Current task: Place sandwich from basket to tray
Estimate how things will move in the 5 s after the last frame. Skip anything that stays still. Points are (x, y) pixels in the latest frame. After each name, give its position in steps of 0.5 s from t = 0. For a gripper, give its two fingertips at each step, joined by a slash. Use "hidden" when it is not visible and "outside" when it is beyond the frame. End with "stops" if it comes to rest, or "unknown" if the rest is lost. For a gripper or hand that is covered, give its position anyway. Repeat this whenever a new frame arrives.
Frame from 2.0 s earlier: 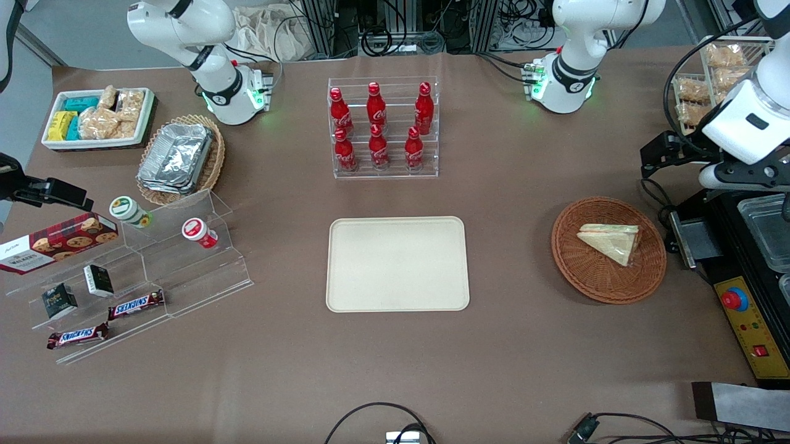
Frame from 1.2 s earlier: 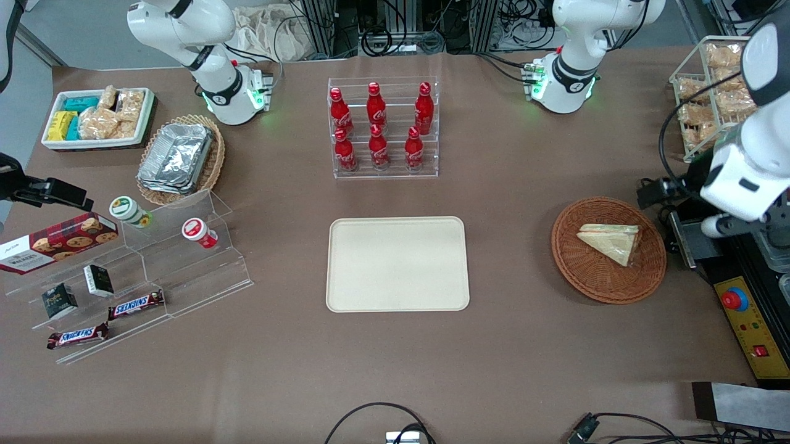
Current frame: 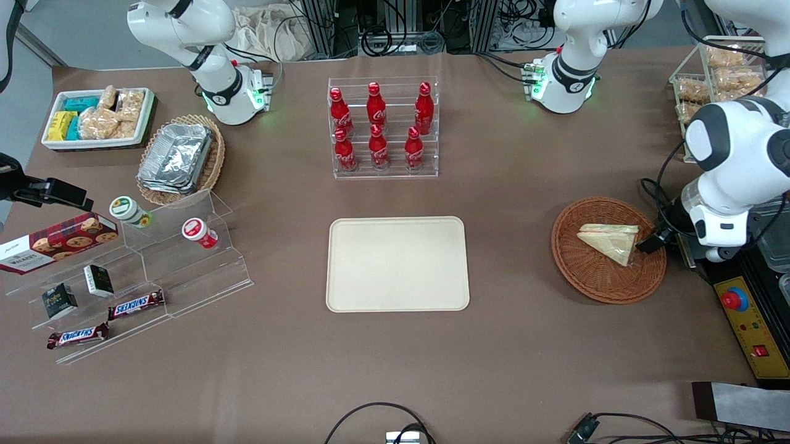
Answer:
wrapped triangular sandwich: (612, 241) (612, 241) (612, 241) (612, 241) (612, 240) (612, 239) (612, 237) (613, 236) (570, 234) (534, 234) (497, 238)
gripper: (640, 247)/(662, 223) (639, 246)/(657, 220) (633, 244)/(648, 218) (624, 243)/(639, 218) (621, 245)/(636, 220) (620, 241)/(627, 229) (624, 237)/(629, 231) (632, 233)/(638, 230) (577, 231)/(584, 230) (542, 230)/(549, 229) (504, 234)/(511, 234)

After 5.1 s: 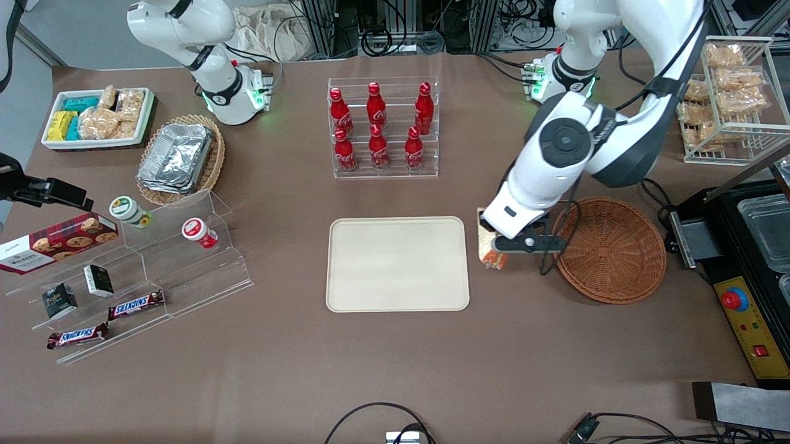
wrapped triangular sandwich: (491, 239) (464, 249) (447, 250) (442, 251) (438, 253) stops
gripper: (498, 234)/(504, 234) (470, 247)/(476, 247) (449, 246)/(455, 246) (443, 250)/(449, 251) (440, 254)/(445, 255) (434, 258)/(443, 258) (426, 260)/(451, 260) (423, 272)/(458, 271) (445, 273)/(482, 267) (492, 289)/(532, 275) (509, 295)/(548, 278)

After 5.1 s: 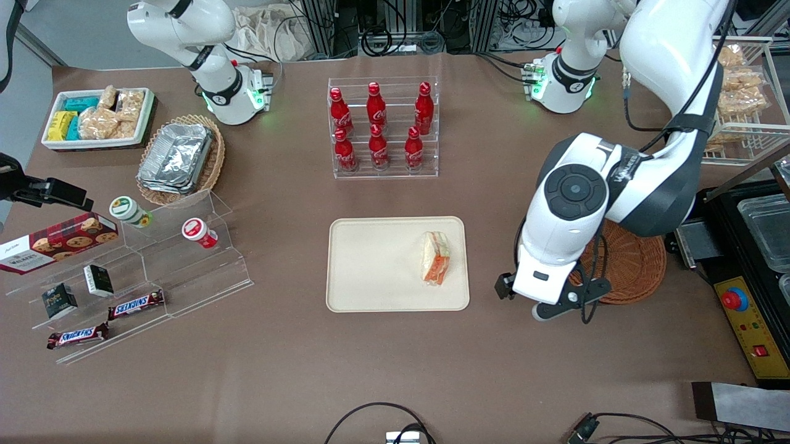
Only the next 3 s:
gripper: (512, 296)/(551, 278) (553, 288)/(596, 273) (605, 256)/(654, 247) (649, 215)/(703, 210) (663, 195)/(717, 191) (673, 182)/(728, 181) (673, 166)/(729, 166)

